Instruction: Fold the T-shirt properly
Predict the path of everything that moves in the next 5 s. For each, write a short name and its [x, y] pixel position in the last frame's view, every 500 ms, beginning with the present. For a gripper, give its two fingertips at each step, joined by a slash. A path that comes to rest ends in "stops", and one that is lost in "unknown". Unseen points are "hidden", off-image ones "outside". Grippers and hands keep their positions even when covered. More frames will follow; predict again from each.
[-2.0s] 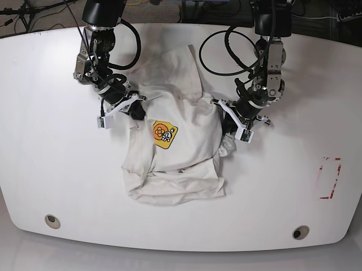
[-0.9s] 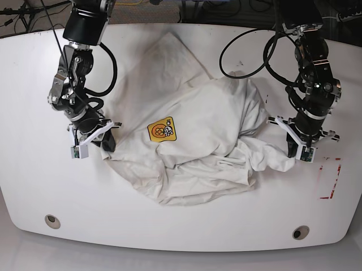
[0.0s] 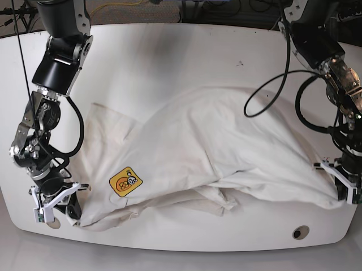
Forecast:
white printed T-shirt: [195, 157] [201, 210] [203, 194] [205, 178] [206, 163] [206, 152] [207, 147] [208, 142] stops
robot's left gripper: [343, 200]/[342, 200] outside outside outside [350, 156]/[349, 156] [343, 131]/[342, 131] [347, 117]/[346, 117] [350, 107]/[348, 107] [349, 107]/[347, 107] [348, 107]/[347, 107] [343, 108]/[342, 108]
robot's right gripper: [77, 217]/[76, 217] [64, 261]/[63, 261] outside [62, 220]/[61, 220] [77, 157]/[76, 157] [86, 125]/[85, 125] [87, 111]/[86, 111] [90, 106]/[90, 106] [107, 106]/[85, 106] [111, 121]/[86, 123] [110, 149]/[87, 148]

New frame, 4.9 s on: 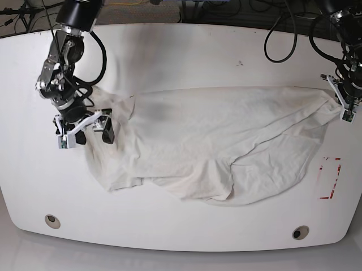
white printed T-shirt: [207, 139] [207, 139] [207, 139] [207, 139] [207, 139] [206, 138] [206, 137] [206, 136] [205, 134] [204, 134] [190, 156]
robot's left gripper: [343, 108]/[342, 108] [343, 108]/[342, 108] [343, 108]/[342, 108] [343, 108]/[342, 108] [343, 108]/[342, 108] [341, 113]/[340, 112] [341, 113]/[340, 113] [341, 113]/[340, 113] [342, 117]/[341, 116] [343, 131]/[342, 131] [343, 188]/[341, 188]
robot's right gripper: [109, 144]/[85, 144] [120, 166]/[98, 166] [125, 164]/[103, 164] [142, 162]/[120, 163] [133, 167]/[127, 168] [129, 161]/[128, 161] [131, 153]/[128, 153] [129, 151]/[128, 151] [129, 146]/[128, 146] [116, 157]/[115, 158] [93, 196]/[92, 197]

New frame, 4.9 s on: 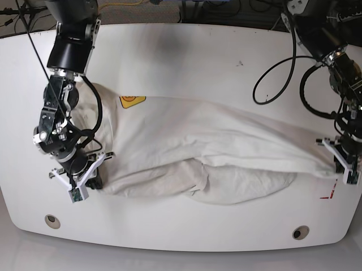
white printed T-shirt: [191, 147] [184, 191] [189, 211] [193, 231] [198, 251] [197, 247] [196, 243] [196, 242] [197, 236] [197, 202] [198, 167]
robot's left gripper: [342, 176]/[341, 175] [357, 238]/[355, 238] outside outside outside outside outside outside outside outside outside/[361, 170]
robot's right gripper: [98, 187]/[97, 188] [68, 244]/[67, 244] outside outside outside outside outside outside outside [52, 231]/[50, 231] [69, 172]/[68, 172]

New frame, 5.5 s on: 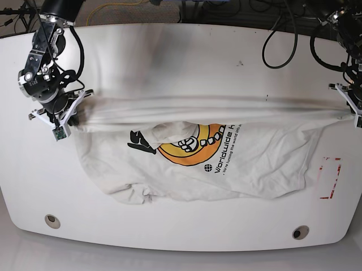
white printed T-shirt: [199, 146] [196, 137] [193, 129] [192, 128] [191, 128] stops
robot's left gripper: [357, 116]/[356, 116] [347, 92]/[346, 92] [340, 101]/[339, 101] [339, 120]/[338, 120] [335, 121]/[334, 121] [329, 128]/[328, 127] [329, 130]/[328, 130] [331, 136]/[308, 126] [340, 151]/[316, 141] [344, 133]/[320, 124] [351, 120]/[327, 112]
robot's right gripper: [75, 123]/[74, 123] [83, 94]/[82, 95] [85, 80]/[84, 81] [87, 76]/[86, 76] [89, 70]/[88, 71] [89, 70]/[88, 70] [89, 70]/[88, 70] [92, 69]/[83, 72] [89, 78]/[72, 83] [91, 82]/[74, 86] [95, 69]/[78, 71]

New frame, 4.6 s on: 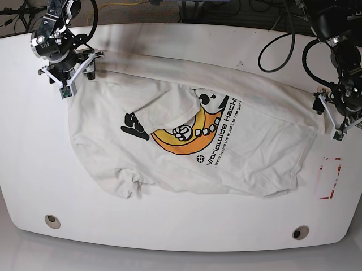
white printed T-shirt: [188, 126] [188, 126] [188, 126] [188, 126] [187, 127] [188, 122] [189, 112] [190, 102] [192, 97] stops
robot's left gripper: [345, 127]/[320, 118] [349, 122]/[325, 115] [338, 118]/[315, 111] [334, 119]/[311, 111] [321, 115]/[306, 111] [316, 113]/[313, 111] [322, 90]/[320, 89] [321, 60]/[320, 59] [325, 54]/[320, 51] [344, 75]/[322, 62] [350, 98]/[327, 86]
robot's right gripper: [92, 79]/[75, 82] [93, 69]/[77, 71] [93, 68]/[80, 69] [93, 68]/[82, 69] [91, 69]/[84, 69] [90, 68]/[88, 68] [81, 65]/[79, 66] [76, 55]/[74, 56] [80, 53]/[68, 56] [82, 55]/[59, 63] [81, 69]/[56, 78]

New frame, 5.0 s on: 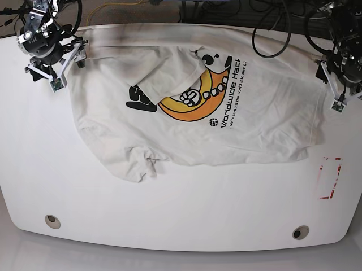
robot's left gripper: [350, 98]/[327, 86] [353, 101]/[330, 90] [356, 103]/[333, 91] [355, 103]/[332, 91] [355, 102]/[332, 91] [355, 102]/[332, 91] [349, 104]/[327, 92] stops
robot's right gripper: [81, 69]/[56, 78] [113, 89]/[89, 99] [150, 89]/[127, 102] [164, 85]/[143, 100] [165, 95]/[144, 109] [160, 96]/[148, 104] [164, 95]/[154, 102] [156, 98]/[155, 99] [154, 109]/[153, 110] [152, 124]/[151, 125] [157, 128]/[156, 129]

